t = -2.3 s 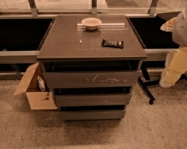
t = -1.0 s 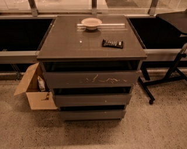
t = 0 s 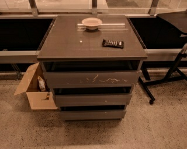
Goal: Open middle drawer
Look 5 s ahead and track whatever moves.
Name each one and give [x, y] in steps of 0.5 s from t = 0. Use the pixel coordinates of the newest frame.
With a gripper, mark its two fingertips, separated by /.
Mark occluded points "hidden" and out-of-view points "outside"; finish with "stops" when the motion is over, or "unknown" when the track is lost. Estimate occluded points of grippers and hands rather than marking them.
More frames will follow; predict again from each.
robot gripper: outside outside outside [166, 46]/[185, 105] [150, 63]/[166, 116] [139, 75]/[153, 120] [134, 79]/[149, 122] [129, 83]/[140, 119] [122, 88]/[131, 117] [119, 90]/[127, 118] [115, 93]/[121, 120]

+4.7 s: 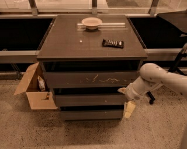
grey drawer: [92, 98] [92, 98] [92, 98] [92, 98] [92, 98] [92, 99] [92, 99] [92, 102] [92, 104] stops
robot gripper: [118, 91]/[125, 118] [114, 93]/[120, 120] [112, 94]/[117, 121] [112, 92]/[117, 118] [112, 91]/[116, 116] [111, 90]/[115, 113] [110, 92]/[112, 110] [109, 97]/[110, 107] [109, 103]/[110, 109] [109, 102]/[110, 108] [108, 99]/[111, 111]

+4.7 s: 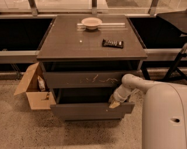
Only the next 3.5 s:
grey drawer: [92, 104] [92, 104] [92, 104] [92, 104] [92, 104] [92, 106] [92, 108] [92, 110]
robot gripper: [109, 102]/[110, 108] [108, 98]/[112, 113] [108, 93]/[114, 118] [106, 98]/[115, 123] [104, 101]/[112, 123] [104, 105]/[109, 122] [104, 111]/[108, 121] [104, 115]/[107, 120]

